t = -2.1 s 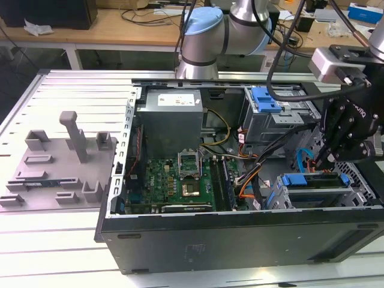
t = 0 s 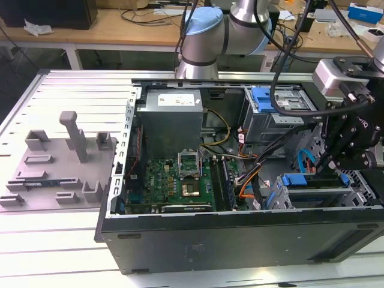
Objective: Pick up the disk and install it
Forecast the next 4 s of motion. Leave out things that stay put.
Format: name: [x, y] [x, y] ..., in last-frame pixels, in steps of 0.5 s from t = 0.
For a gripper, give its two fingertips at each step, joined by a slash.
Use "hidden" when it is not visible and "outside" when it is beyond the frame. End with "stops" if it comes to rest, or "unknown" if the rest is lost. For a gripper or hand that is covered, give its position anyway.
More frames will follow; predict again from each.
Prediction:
gripper: [323, 168]/[324, 171] [322, 169]/[324, 172] [322, 170]/[323, 173] [321, 172]/[322, 175] [320, 173]/[321, 176] [319, 173]/[321, 177] [326, 161]/[330, 168] [328, 164]/[328, 164] [328, 164]/[328, 164]

